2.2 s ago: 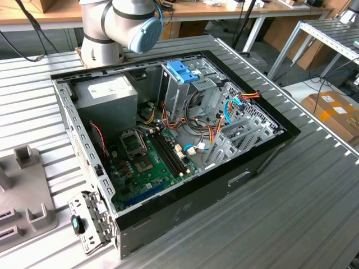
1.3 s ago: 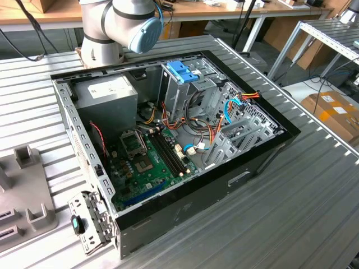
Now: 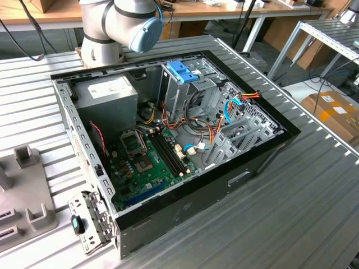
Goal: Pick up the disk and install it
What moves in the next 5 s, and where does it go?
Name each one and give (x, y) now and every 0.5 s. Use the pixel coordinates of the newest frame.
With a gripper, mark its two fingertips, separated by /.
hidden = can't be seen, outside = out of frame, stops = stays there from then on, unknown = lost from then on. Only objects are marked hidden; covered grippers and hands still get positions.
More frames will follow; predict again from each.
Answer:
hard disk in blue caddy: hidden hidden hidden hidden (2, 91) (4, 81) (5, 71) (7, 64) (9, 60) (12, 57) (19, 55)
gripper: outside outside outside outside outside outside outside outside outside outside (3, 28)/(5, 37)

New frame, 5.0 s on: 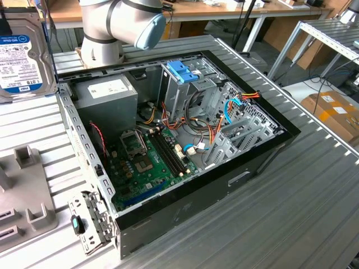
hard disk in blue caddy: (19, 55) (26, 54) (35, 53) (42, 51) (46, 51) (51, 50) (56, 50) (61, 49) (67, 48) (72, 47) (78, 47)
gripper: (3, 28)/(5, 37) (16, 27)/(19, 35) (28, 26)/(31, 34) (37, 26)/(39, 33) (42, 25)/(45, 33) (48, 25)/(51, 32) (53, 24)/(57, 32) (59, 24)/(63, 31) (64, 23)/(68, 31) (69, 23)/(73, 30) (75, 23)/(80, 30)

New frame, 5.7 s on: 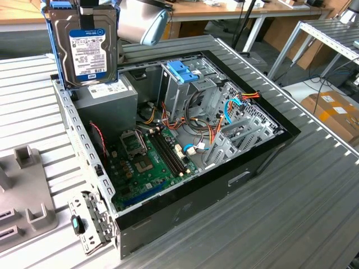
hard disk in blue caddy: (85, 46) (91, 45) (99, 44) (107, 44) (112, 43) (117, 43) (122, 42) (127, 41) (132, 41) (137, 40) (142, 40)
gripper: (84, 22)/(89, 29) (90, 21)/(95, 28) (99, 21)/(103, 28) (106, 20)/(111, 27) (111, 20)/(116, 26) (116, 19)/(122, 26) (122, 19)/(127, 25) (126, 19)/(131, 25) (132, 18)/(137, 25) (136, 18)/(141, 24) (142, 18)/(148, 24)

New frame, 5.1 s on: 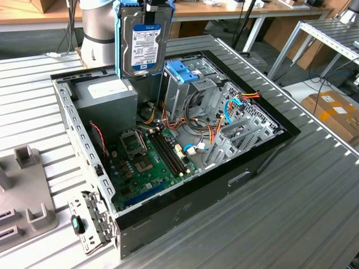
hard disk in blue caddy: (143, 40) (148, 39) (154, 38) (161, 38) (162, 38) (163, 38) (164, 38) (164, 38) (165, 37) (168, 37) (172, 36)
gripper: (143, 17)/(148, 24) (149, 17)/(155, 23) (155, 17)/(161, 22) (162, 16)/(168, 22) (165, 16)/(171, 22) (165, 16)/(171, 21) (165, 15)/(171, 21) (165, 15)/(171, 21) (166, 15)/(172, 21) (168, 15)/(174, 21) (174, 15)/(180, 20)

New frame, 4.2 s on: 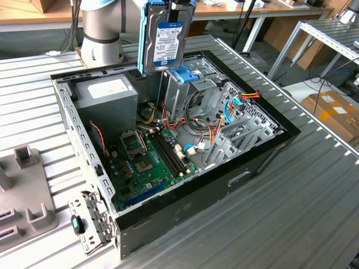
hard disk in blue caddy: (165, 37) (169, 37) (172, 36) (174, 36) (176, 36) (179, 36) (180, 36) (181, 36) (182, 36) (184, 36) (185, 35)
gripper: (166, 15)/(172, 21) (170, 15)/(176, 21) (175, 15)/(181, 20) (180, 14)/(186, 19) (180, 14)/(186, 19) (180, 14)/(186, 19) (181, 14)/(187, 19) (182, 14)/(188, 19) (184, 14)/(190, 19) (187, 14)/(193, 19) (187, 14)/(193, 19)

